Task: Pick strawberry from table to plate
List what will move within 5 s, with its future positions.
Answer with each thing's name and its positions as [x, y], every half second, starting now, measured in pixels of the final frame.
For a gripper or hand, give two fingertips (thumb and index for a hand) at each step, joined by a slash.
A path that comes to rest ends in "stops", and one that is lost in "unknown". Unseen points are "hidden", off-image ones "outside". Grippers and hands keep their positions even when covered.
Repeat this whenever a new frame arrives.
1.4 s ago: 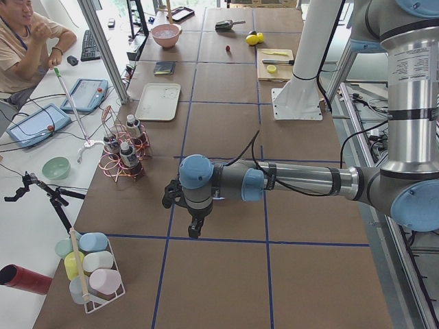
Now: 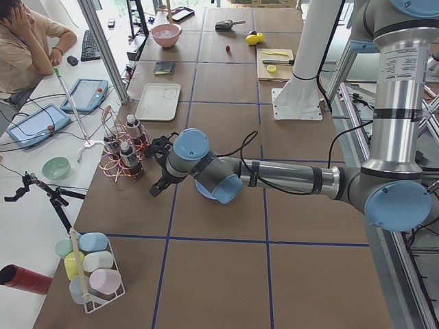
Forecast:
blue plate: [217, 183] [217, 182] [217, 181] [216, 174] [210, 145] [204, 115] [217, 100] [222, 98] stops
robot's left gripper: [158, 192]/[176, 176] [184, 189]/[195, 173] [202, 201]/[206, 188] [208, 200]/[210, 195] [209, 177]/[209, 176] [198, 130]/[198, 129] [211, 109]/[212, 108] [217, 111]/[217, 110] [217, 112]/[218, 109] [204, 117]/[210, 105] [164, 143]/[178, 131]

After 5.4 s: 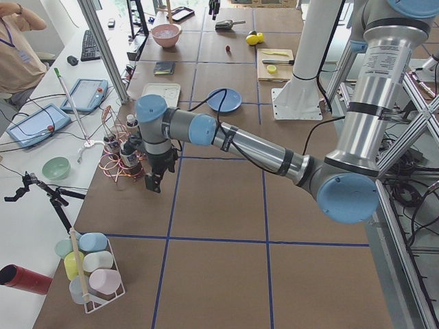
red strawberry: [228, 49] [228, 49] [228, 49] [228, 49] [228, 49] [227, 49] [225, 51] [223, 53] [224, 72] [225, 89] [224, 94]
hand on the left: outside outside [47, 45]/[44, 44] [49, 46]/[49, 45] [52, 48]/[56, 47] [55, 49]/[62, 49] stops
robot's left gripper: [159, 192]/[173, 174] [190, 239]/[200, 215] [197, 242]/[207, 218] [197, 241]/[207, 217] stops
robot's right gripper: [214, 24]/[211, 20] [220, 37]/[217, 32] [225, 47]/[222, 41] [226, 51]/[223, 44] [227, 52]/[224, 46] [227, 54]/[225, 48] [228, 55]/[227, 52] [223, 58]/[222, 56] [223, 75]/[222, 72] [224, 95]/[224, 92] [222, 104]/[223, 101]

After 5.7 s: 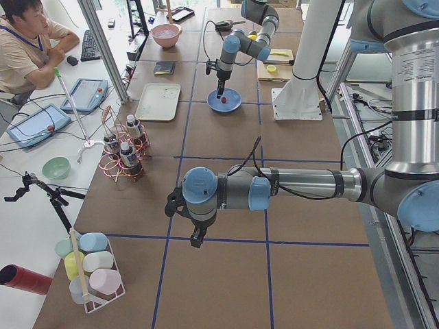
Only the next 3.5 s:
robot's right gripper: [219, 99]/[219, 92] [206, 63]/[205, 55] [199, 25]/[195, 18] [209, 9]/[206, 2] [218, 10]/[216, 4] [220, 11]/[219, 5] stops

